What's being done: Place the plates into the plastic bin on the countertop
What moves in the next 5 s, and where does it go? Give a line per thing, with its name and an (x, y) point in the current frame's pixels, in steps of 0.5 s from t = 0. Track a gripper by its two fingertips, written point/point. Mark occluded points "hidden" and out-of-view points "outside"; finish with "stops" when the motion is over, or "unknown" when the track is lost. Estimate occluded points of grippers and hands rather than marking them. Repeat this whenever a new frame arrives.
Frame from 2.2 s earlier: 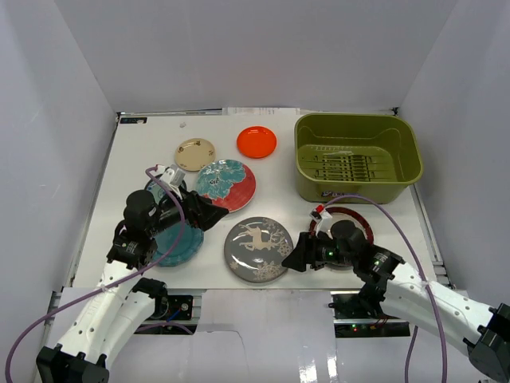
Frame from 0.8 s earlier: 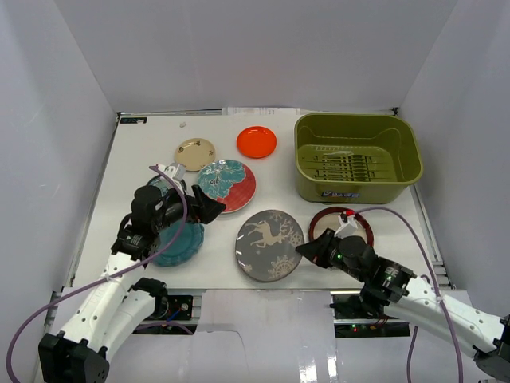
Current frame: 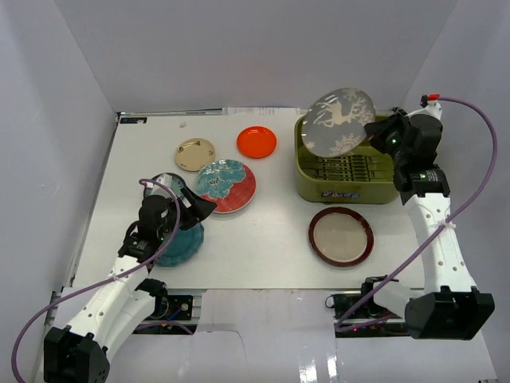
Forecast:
grey reindeer plate: (338, 123) (349, 150) (344, 164) (344, 169) stops
cream plate with maroon rim: (341, 236) (341, 236) (341, 236) (341, 240) (319, 252) (299, 246) (287, 232) (308, 197) (347, 143) (345, 161) (347, 167)
robot's left gripper: (201, 212)/(216, 204) (235, 223)/(250, 219) (290, 234)/(309, 235) (312, 232)/(320, 233) (295, 242)/(295, 242) (260, 219)/(260, 219) (259, 223)/(259, 223) (236, 191)/(257, 195) (200, 201)/(224, 206) stops
robot's right gripper: (366, 125)/(366, 125) (377, 151)/(377, 151) (369, 159)/(375, 164) (362, 154)/(380, 168) (342, 170)/(362, 178) (320, 227)/(337, 229) (311, 233)/(317, 234) (316, 188)/(318, 189) (367, 151)/(369, 153) (365, 166)/(367, 168) (374, 144)/(394, 158)

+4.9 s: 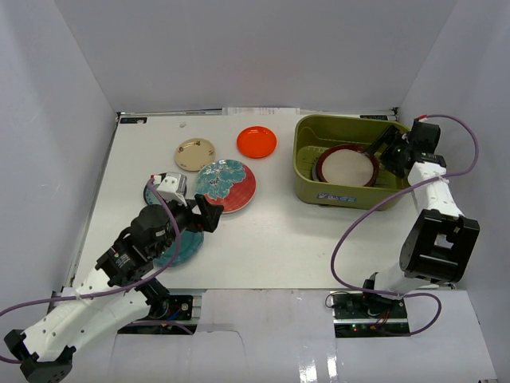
teal scalloped plate: (172, 237) (172, 237) (172, 237) (172, 237) (200, 245) (293, 154) (350, 165) (346, 168) stops
red and teal floral plate: (226, 186) (226, 186) (226, 186) (226, 186) (226, 186) (226, 186) (226, 186) (226, 186) (226, 187) (227, 195) (240, 214)
robot's left gripper: (197, 200)/(222, 205) (191, 198)/(216, 201) (177, 191)/(204, 192) (176, 191)/(202, 191) (172, 190)/(198, 189) (185, 198)/(207, 192) (197, 216)/(218, 206) (196, 213)/(213, 200) (201, 202)/(210, 193) (204, 203)/(204, 203) (213, 217)/(213, 217)
robot's right gripper: (366, 151)/(385, 166) (302, 156)/(319, 158) (215, 247)/(227, 244) (195, 235)/(197, 236) (226, 239)/(226, 239) (337, 147)/(337, 148) (373, 168)/(374, 168) (372, 153)/(387, 169) (352, 163)/(366, 174) (313, 195)/(327, 195) (283, 221)/(297, 220)

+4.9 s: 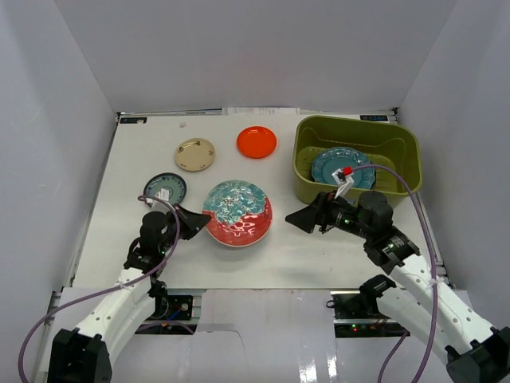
red and teal floral plate: (237, 213) (247, 217) (275, 190) (325, 155) (355, 161) (356, 165) hidden (343, 167) stops
small blue patterned plate: (165, 191) (165, 191) (165, 191) (165, 191) (165, 191) (165, 191) (167, 190) (168, 187) (183, 178) (199, 181) (203, 181)
robot's left gripper: (210, 216)/(210, 216) (222, 216)/(222, 216) (219, 207)/(227, 203) (196, 203)/(208, 190) (162, 218)/(171, 198) (155, 223)/(163, 202) (154, 211)/(158, 203) (154, 202)/(154, 202) (165, 187)/(165, 187) (181, 190)/(181, 190) (184, 189)/(184, 189)
robot's right gripper: (287, 216)/(299, 214) (280, 225)/(291, 225) (284, 210)/(284, 210) (375, 155)/(375, 155) (375, 172)/(376, 173) (371, 157)/(387, 174) (365, 153)/(381, 163) (266, 165)/(276, 164) (235, 149)/(246, 143) (249, 159)/(258, 151) (246, 153)/(246, 153)

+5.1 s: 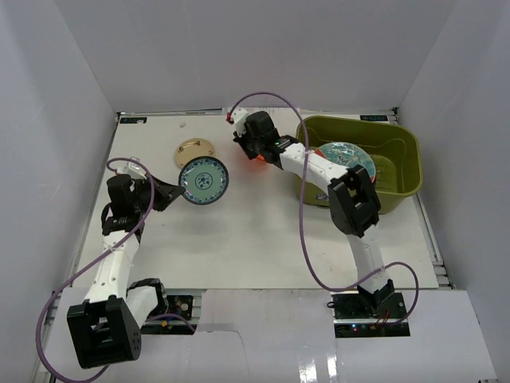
small orange plate: (260, 145) (324, 136) (336, 156) (337, 167) (337, 167) (336, 167) (336, 167) (336, 167) (336, 167) hidden hidden
small blue patterned plate: (203, 180) (239, 176) (273, 165) (316, 160) (334, 165) stops
small beige plate: (194, 155) (194, 155) (194, 155) (194, 155) (194, 155) (194, 155) (195, 154) (197, 155) (216, 169) (256, 186) (287, 174)
robot's left gripper: (184, 188)/(184, 188) (214, 184)/(214, 184) (252, 164)/(252, 164) (292, 157)/(292, 157) (313, 157)/(328, 156) (234, 142)/(254, 135) (178, 181)/(187, 169) (185, 163)/(185, 163) (200, 176)/(200, 176) (237, 187)/(237, 187) (235, 193)/(249, 191)
robot's right gripper: (244, 147)/(244, 147) (316, 124)/(316, 124) (329, 168)/(338, 167) (368, 140)/(368, 140) (363, 153)/(363, 153) (352, 169)/(354, 169) (334, 185)/(337, 184) (329, 188)/(332, 187) (299, 193)/(308, 191) (281, 179)/(300, 176) (295, 174)/(295, 174)

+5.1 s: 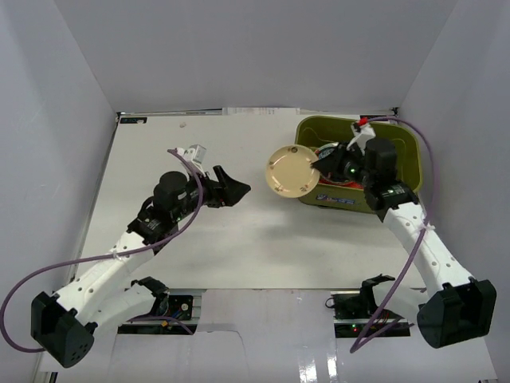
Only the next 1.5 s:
small beige plate: (292, 171) (341, 163) stops
robot's left gripper: (230, 186)/(249, 186) (198, 186)/(223, 189) (199, 184)/(224, 187) (185, 155)/(208, 164)
robot's right gripper: (314, 164)/(314, 164) (361, 158)/(366, 162) (369, 136)/(388, 148) (366, 143)/(388, 142)

